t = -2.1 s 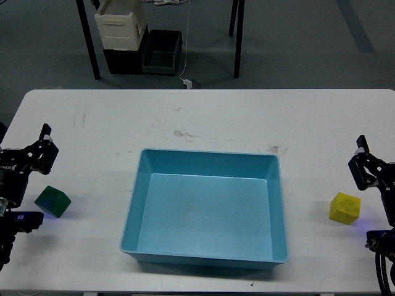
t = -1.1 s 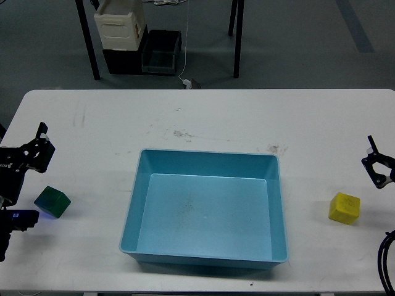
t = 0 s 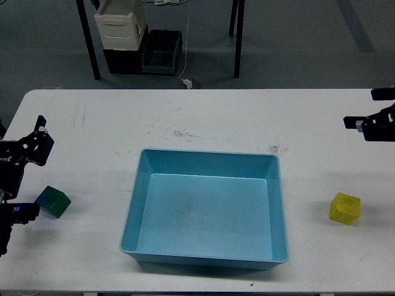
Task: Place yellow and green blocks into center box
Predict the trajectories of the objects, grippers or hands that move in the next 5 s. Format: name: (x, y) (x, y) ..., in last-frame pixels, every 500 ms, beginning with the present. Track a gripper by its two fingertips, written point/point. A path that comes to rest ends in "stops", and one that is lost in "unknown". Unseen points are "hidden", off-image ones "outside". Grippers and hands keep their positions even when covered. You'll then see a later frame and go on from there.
yellow block: (345, 208) (345, 208) (345, 208) (345, 207) (338, 182) (293, 106) (250, 162) (238, 199) (236, 212) stops
left gripper: (43, 120)/(40, 116) (41, 113)/(38, 109) (40, 116)/(37, 112) (38, 118)/(36, 113) (37, 117)/(35, 113) (35, 113)/(32, 109) (35, 108)/(33, 104) (23, 93)/(21, 89) outside outside outside
right gripper: (345, 122)/(372, 94) (354, 218)/(371, 184) (341, 223)/(355, 191) (337, 220)/(350, 192) (332, 192)/(345, 170) (286, 118)/(302, 93) (246, 174)/(254, 147) (233, 204)/(238, 175) (221, 185)/(229, 154) (192, 61)/(213, 41) (309, 10)/(318, 7)

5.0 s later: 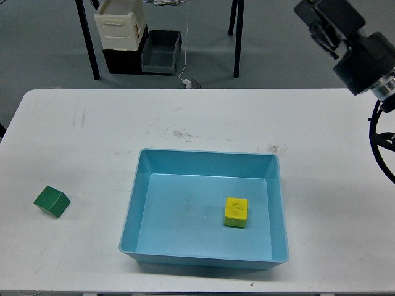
green block: (52, 202) (52, 202) (52, 202) (52, 202) (53, 202) (54, 198) (77, 163) (138, 115) (192, 153) (189, 181) (195, 202)
left gripper: outside (70, 148)/(47, 125) (63, 189)/(42, 163) (62, 210)/(41, 185) (67, 208)/(48, 187) (64, 201)/(51, 185) (84, 167)/(72, 149) (139, 124)/(132, 98) (199, 162)/(193, 134) (195, 188)/(192, 159) (187, 211)/(191, 174)
right gripper: (302, 3)/(312, 0) (379, 87)/(384, 87) (392, 112)/(394, 112) (391, 117)/(394, 117) (392, 120)/(394, 120) (394, 121)/(394, 120) outside outside outside outside outside

